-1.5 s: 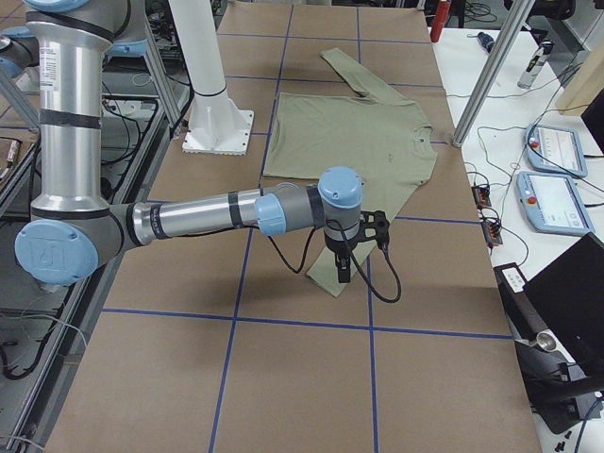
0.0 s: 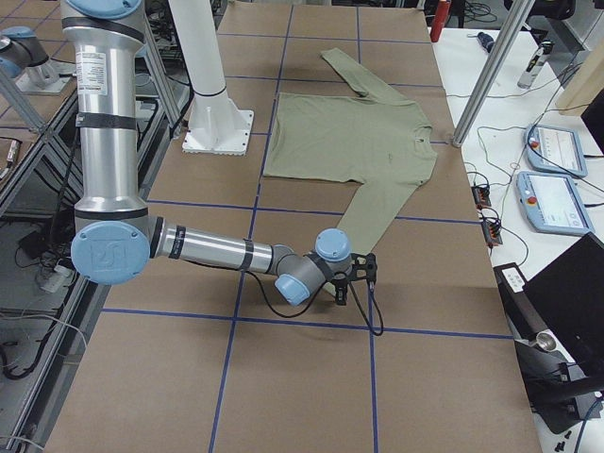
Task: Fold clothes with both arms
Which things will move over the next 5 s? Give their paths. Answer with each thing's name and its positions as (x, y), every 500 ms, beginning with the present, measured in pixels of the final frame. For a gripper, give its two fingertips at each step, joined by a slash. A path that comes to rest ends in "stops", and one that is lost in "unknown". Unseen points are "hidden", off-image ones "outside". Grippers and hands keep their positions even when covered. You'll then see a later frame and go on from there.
olive green long-sleeve shirt: (353, 149) (353, 149) (353, 149) (353, 149) (354, 147) (354, 144) (353, 140) (353, 136) stops
robot's right gripper: (344, 276)/(344, 299) (340, 279)/(340, 299) (338, 284)/(337, 299) (340, 286)/(340, 287) (345, 264)/(344, 265) (360, 200)/(360, 201) (376, 135)/(376, 135) (405, 93)/(405, 94) (399, 89)/(399, 90) (384, 83)/(384, 83) (379, 83)/(379, 83)

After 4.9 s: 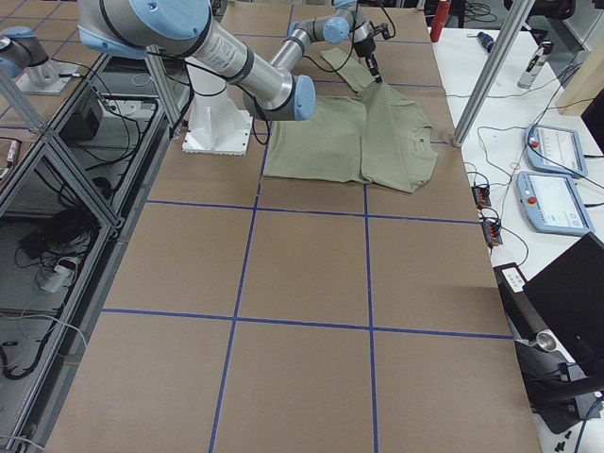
robot's left gripper: outside outside outside outside (356, 2)/(350, 8) (344, 22)/(341, 28) (337, 38)/(336, 43) (336, 46)/(335, 50) (337, 48)/(336, 52) stops
robot's right gripper: (380, 82)/(380, 82) (379, 79)/(379, 79) (382, 68)/(383, 76) (390, 79)/(391, 91) (400, 115)/(403, 131) (397, 150)/(404, 168) (395, 160)/(403, 178) stops

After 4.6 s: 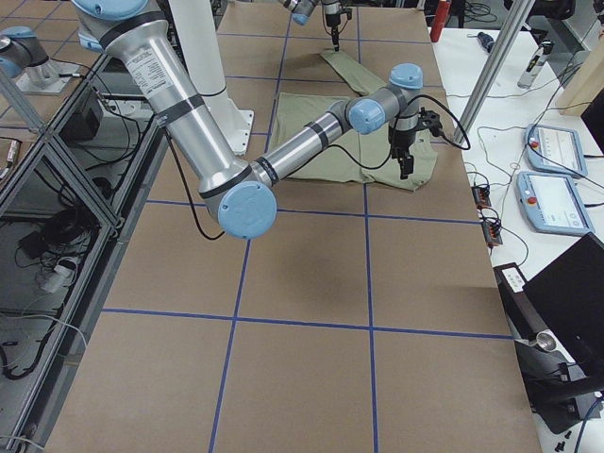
robot's left gripper: (337, 49)/(336, 53) (337, 51)/(336, 51) (339, 52)/(339, 53) (356, 55)/(356, 55) (374, 64)/(374, 64) (390, 85)/(390, 85) (385, 115)/(385, 116) (372, 138)/(372, 139) (361, 149)/(360, 149) (364, 146)/(363, 149) (369, 129)/(368, 137)

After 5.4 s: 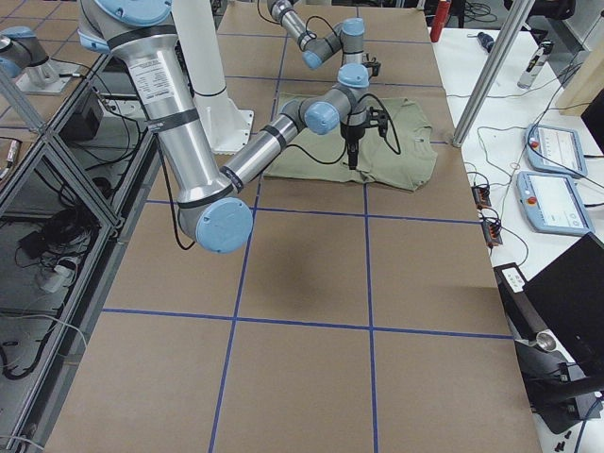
robot's left gripper: (357, 107)/(353, 114) (333, 80)/(329, 85) (308, 79)/(305, 82) (290, 90)/(289, 94) (285, 93)/(284, 97) (284, 95)/(283, 98) (282, 96)/(281, 99) (282, 98)/(282, 98) (282, 93)/(282, 93) (285, 87)/(285, 87) (286, 85)/(286, 85)
robot's right gripper: (352, 149)/(352, 169) (305, 141)/(300, 160) (282, 153)/(275, 174) (280, 154)/(273, 175) (280, 155)/(273, 175) (280, 155)/(273, 175) (280, 155)/(273, 175) (280, 156)/(273, 176) (278, 166)/(265, 184) (274, 165)/(259, 181) (277, 159)/(263, 175)

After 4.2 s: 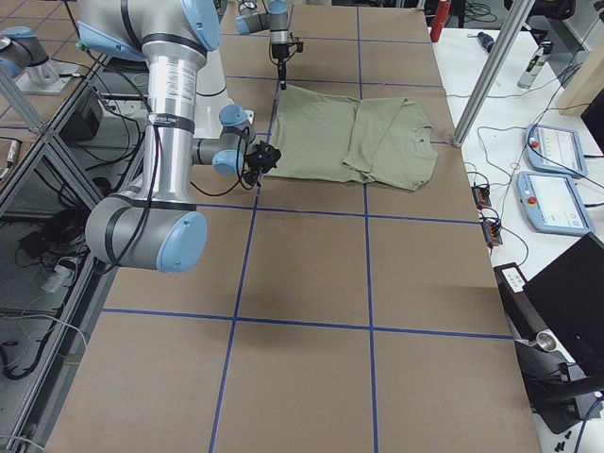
olive green long-sleeve shirt: (350, 139) (350, 138) (349, 138) (349, 137) (349, 136) (348, 134) (339, 131) (326, 129) (335, 133) (344, 137) (348, 139)
robot's left gripper: (284, 91)/(284, 91) (286, 85)/(286, 85) (286, 84)/(286, 84) (286, 83)/(286, 83) (286, 83)/(286, 83) (286, 82)/(286, 82) (270, 59)/(270, 59) (277, 49)/(277, 49) (334, 61)/(333, 61) (365, 76)/(365, 77) (372, 96)/(372, 96)
robot's right gripper: (275, 168)/(260, 185) (276, 160)/(261, 177) (277, 161)/(264, 176) (275, 165)/(264, 178) (271, 169)/(267, 175) (269, 165)/(269, 166) (255, 136)/(254, 137) (266, 120)/(265, 121) (321, 123)/(321, 124) (368, 143)/(368, 143) (389, 166)/(388, 167)

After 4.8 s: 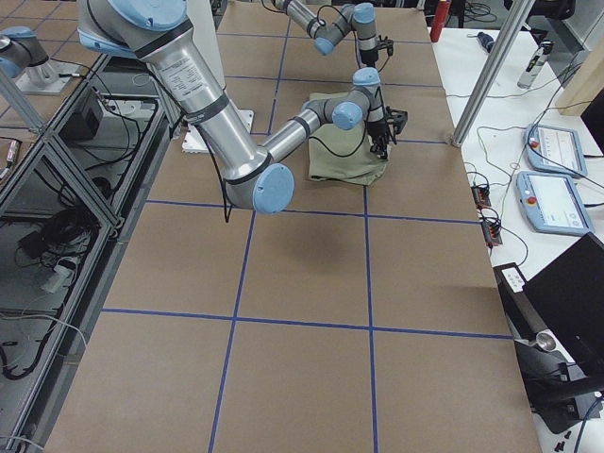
olive green long-sleeve shirt: (348, 139) (348, 139) (348, 139) (347, 139) (347, 139) (347, 139) (347, 138) (347, 138) (347, 137) (351, 123) (356, 106)
robot's left gripper: (373, 88)/(373, 89) (369, 100)/(369, 100) (368, 99)/(368, 101) (358, 84)/(356, 91) (334, 78)/(331, 84) (318, 89)/(316, 95) (313, 95)/(311, 100) (312, 100)/(311, 102) (312, 99)/(312, 100) (336, 81)/(336, 82) (376, 67)/(375, 68)
robot's right gripper: (384, 157)/(383, 158) (389, 170)/(389, 170) (390, 170)/(388, 174) (394, 159)/(389, 174) stops

